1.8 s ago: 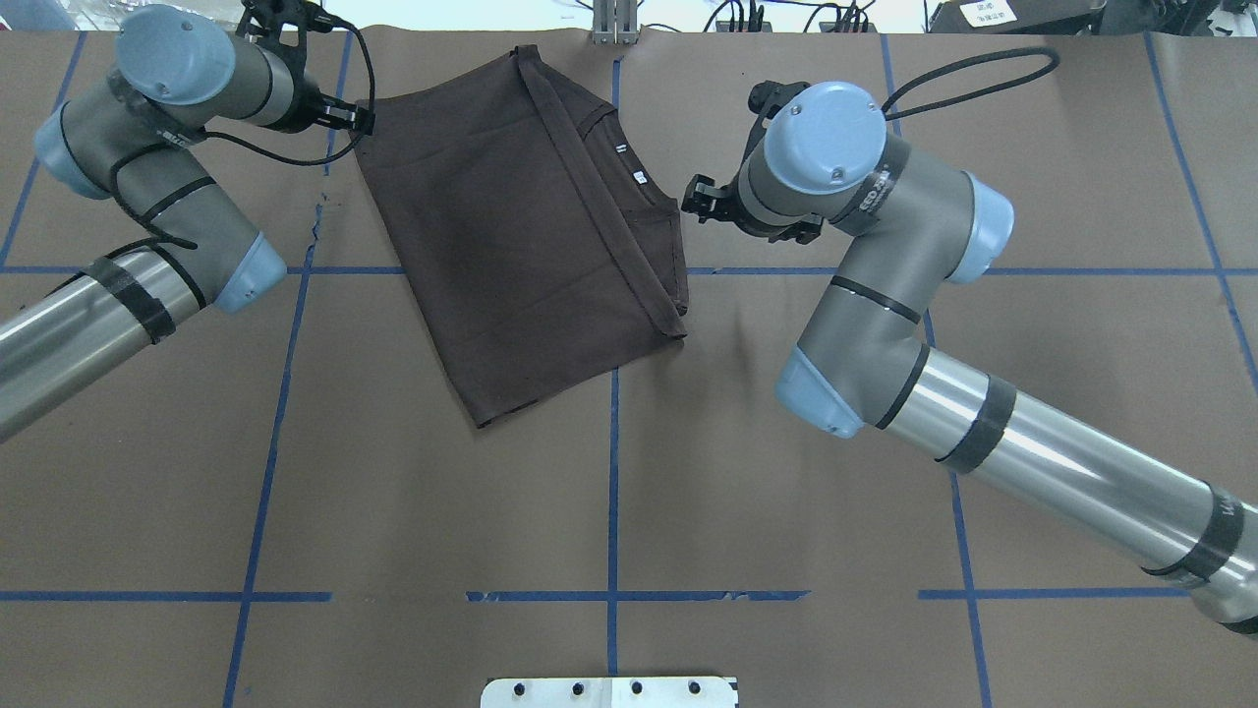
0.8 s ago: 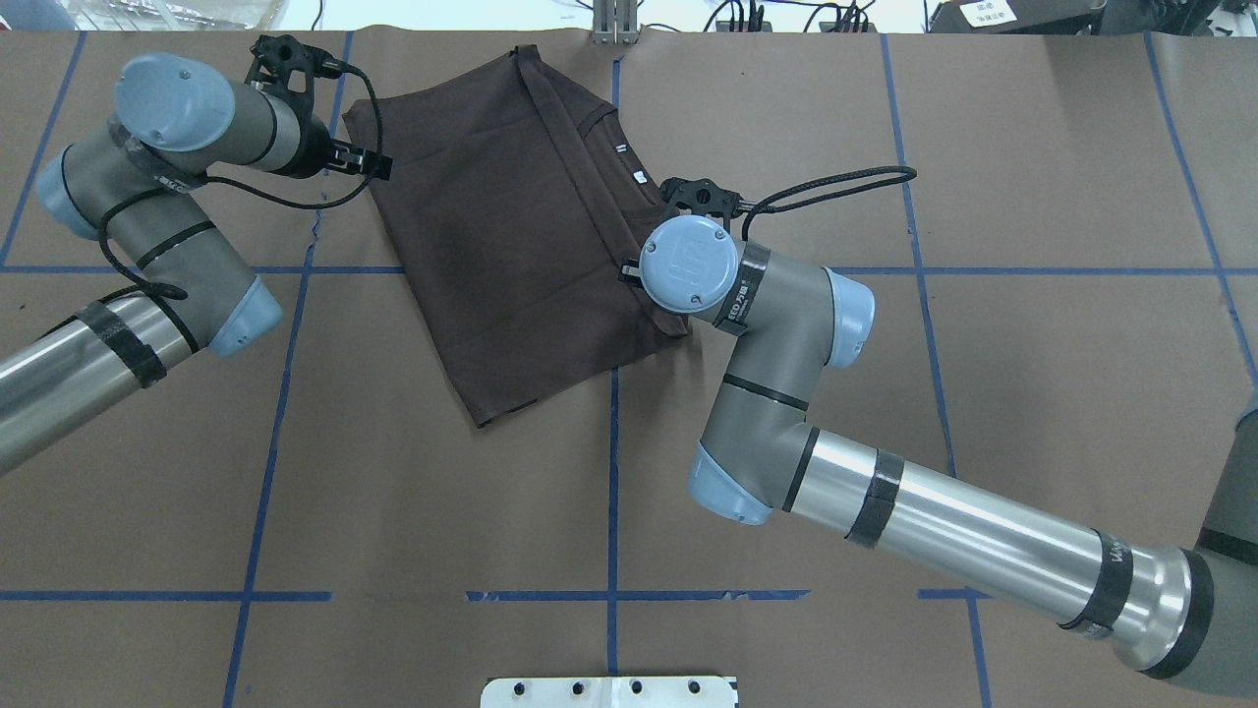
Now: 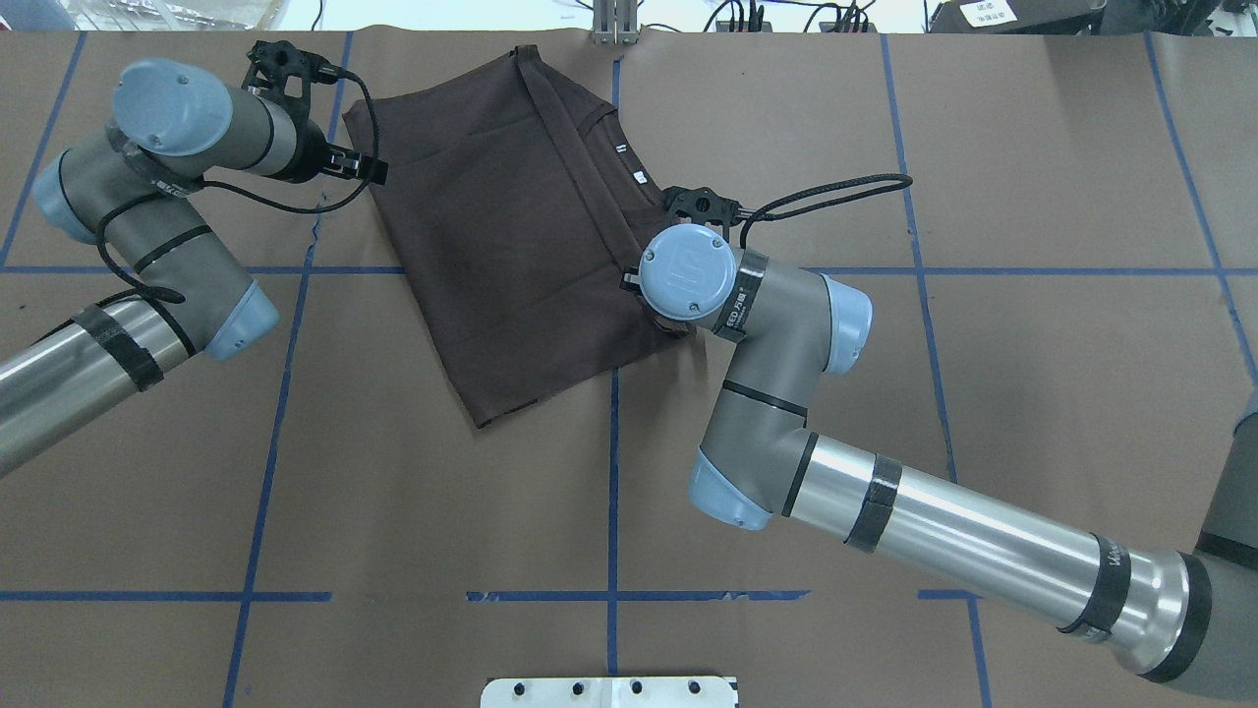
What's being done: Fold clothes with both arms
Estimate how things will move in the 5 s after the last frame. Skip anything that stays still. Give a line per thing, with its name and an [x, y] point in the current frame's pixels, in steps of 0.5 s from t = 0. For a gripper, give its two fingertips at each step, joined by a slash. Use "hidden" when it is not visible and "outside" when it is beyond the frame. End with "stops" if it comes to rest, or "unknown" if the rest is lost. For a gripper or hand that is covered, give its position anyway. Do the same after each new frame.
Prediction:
dark brown T-shirt: [527, 232] [527, 232] [529, 233] [551, 277] [593, 352] [604, 388] [607, 391] [607, 391] [607, 391] [612, 393] [620, 396]
robot's left gripper: [318, 159]/[380, 176] [317, 160]/[379, 177] [319, 159]/[381, 176] [331, 162]/[393, 178] [343, 195]/[404, 207] [345, 200]/[406, 211] [345, 202]/[407, 213] stops
robot's right gripper: [664, 293]/[693, 300] [671, 296]/[686, 299] [676, 298]/[680, 299] [678, 355]/[682, 355] [716, 467]/[719, 467] [723, 524]/[726, 525] [715, 529]/[751, 531] [684, 560]/[760, 548] [690, 579]/[744, 561] [720, 560]/[721, 559] [750, 556]/[751, 555]

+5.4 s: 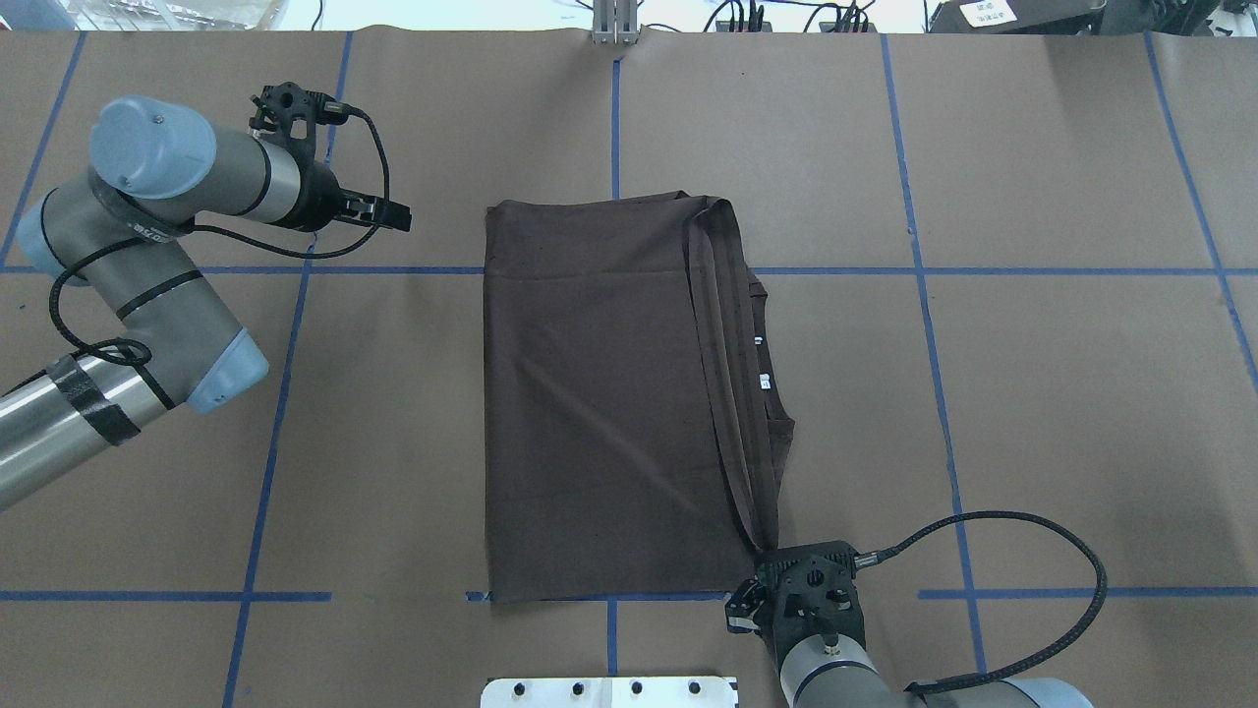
robot's left gripper: [347, 212]/[407, 224] [349, 215]/[410, 227] [353, 221]/[413, 233] [355, 225]/[415, 237] [357, 227]/[418, 239] [376, 240]/[436, 248] [445, 337]/[508, 335] [494, 507]/[536, 492] [487, 574]/[524, 558] [484, 586]/[522, 571] [490, 595]/[526, 580]
robot's right gripper: [765, 565]/[774, 563] [739, 564]/[798, 555] [729, 513]/[803, 498] [734, 508]/[807, 492] [767, 489]/[841, 471] [787, 464]/[862, 448] [767, 453]/[840, 454] [773, 438]/[841, 456] stops

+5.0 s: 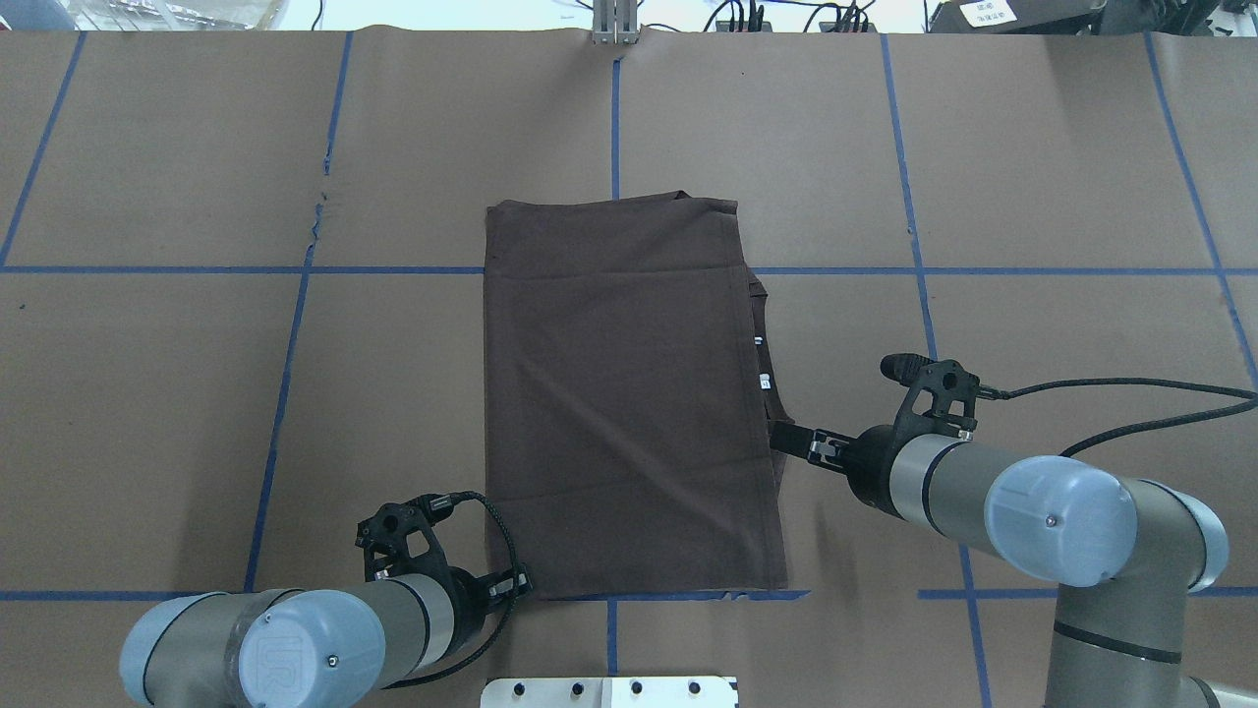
robot's right gripper: [777, 434]/[844, 453] [777, 434]/[844, 453] [777, 434]/[844, 453] [777, 434]/[845, 454] [767, 427]/[834, 453] [729, 447]/[796, 478] [725, 501]/[792, 528] [708, 530]/[772, 557] [710, 539]/[772, 565] [712, 541]/[771, 567] [726, 548]/[744, 557]

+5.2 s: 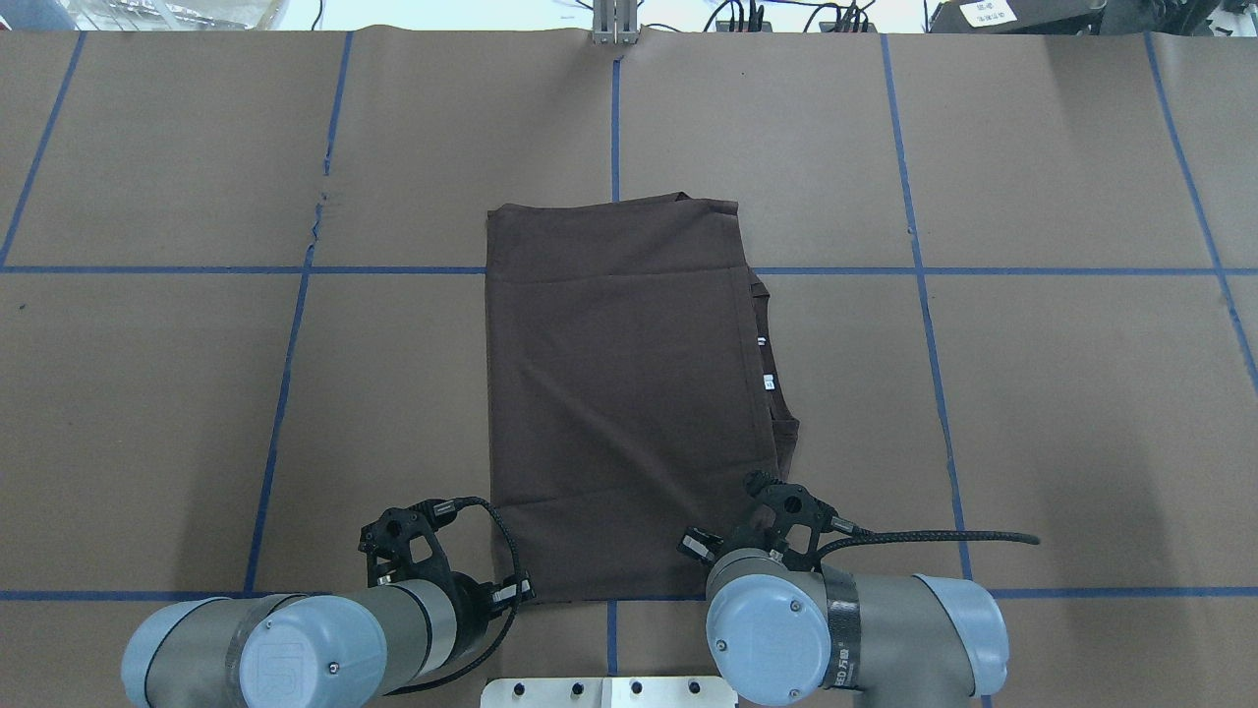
dark brown T-shirt: [631, 401] [633, 403] [615, 436] [609, 472] [611, 419] [613, 404] [615, 391] [616, 388] stops
robot's left gripper: [512, 593]/[514, 592] [514, 592]/[516, 591] [489, 611]/[491, 610] [456, 611]/[459, 610] [477, 446]/[480, 445] [466, 348]/[469, 347] [464, 320]/[466, 320] [461, 321]/[467, 321] [426, 316]/[494, 316] stops
robot's right gripper: [734, 551]/[737, 553] [728, 543]/[732, 545] [720, 533]/[724, 535] [737, 556]/[741, 558] [717, 440]/[720, 442] [679, 329]/[682, 331] [676, 314]/[679, 315] [679, 309]/[687, 313] [629, 304]/[684, 322] [612, 344]/[682, 351] [679, 285]/[746, 285]

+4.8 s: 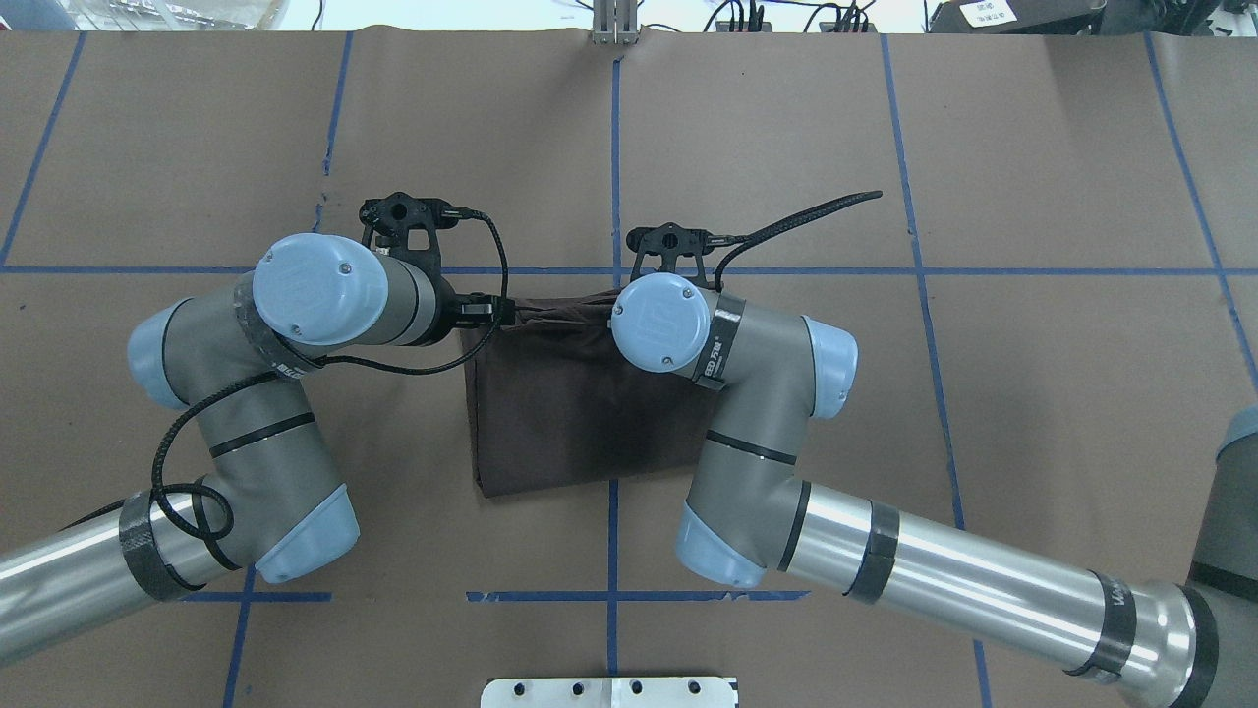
robot's left gripper: [426, 315]/[498, 316] [427, 317]/[499, 317] [449, 327]/[520, 328] [478, 353]/[548, 354] [461, 317]/[529, 313] [407, 250]/[473, 247] [446, 233]/[511, 224] [508, 256]/[537, 247] [502, 263]/[533, 254] [490, 276]/[523, 266] [498, 289]/[530, 280]
robot's right gripper: [638, 326]/[707, 329] [718, 232]/[785, 234] [731, 179]/[799, 186] [736, 182]/[804, 189] [737, 183]/[806, 191] [737, 187]/[805, 194] [736, 189]/[805, 196] [737, 191]/[805, 199] [740, 198]/[808, 205] stops

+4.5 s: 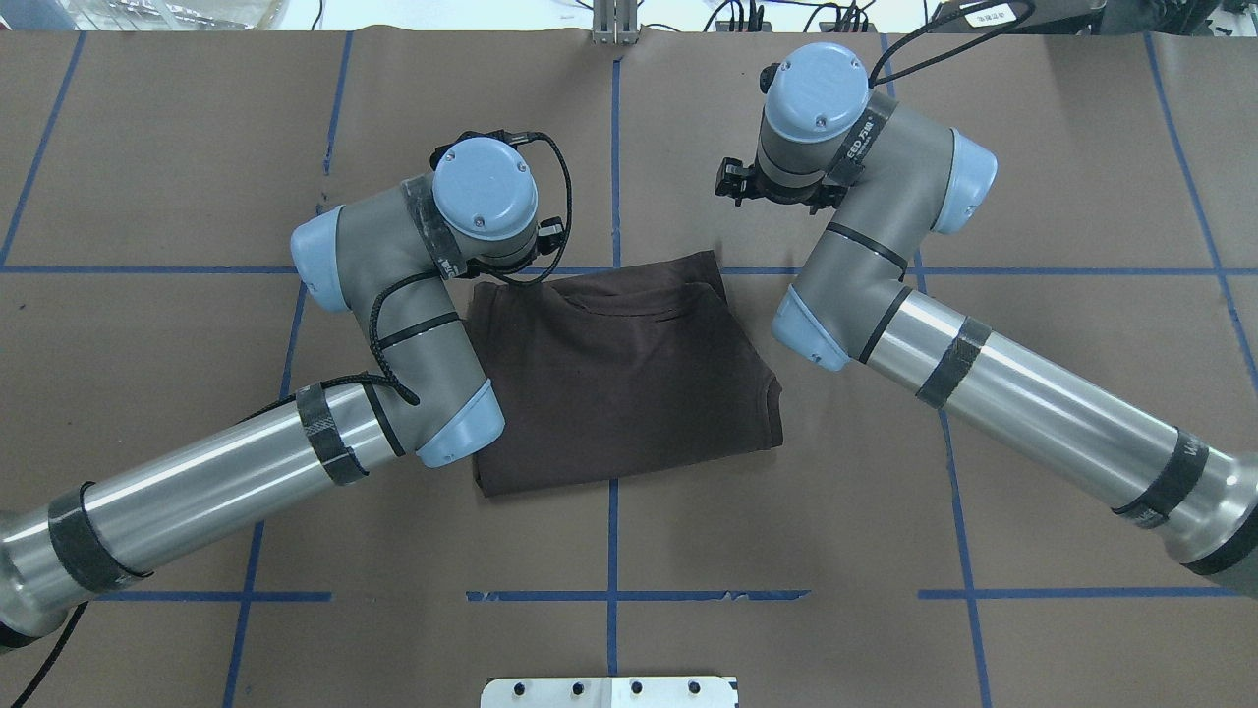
dark brown T-shirt: [617, 378] [617, 378] [615, 377] [596, 367] [580, 360] stops
robot's left gripper: [490, 275]/[523, 266] [498, 289]/[530, 280] [506, 297]/[517, 294] [486, 295]/[488, 294] [462, 275]/[469, 275] [456, 256]/[526, 253] [476, 298]/[547, 291] [459, 299]/[528, 293] [424, 265]/[492, 262] [416, 241]/[485, 242] [423, 258]/[496, 259]
robot's right gripper: [742, 203]/[810, 210] [743, 206]/[811, 213] [743, 207]/[810, 214] [740, 211]/[807, 218] [741, 215]/[809, 221] [741, 215]/[809, 221] [742, 217]/[810, 223] [742, 218]/[810, 225] [741, 218]/[809, 225] [741, 219]/[808, 225] [782, 222]/[853, 226]

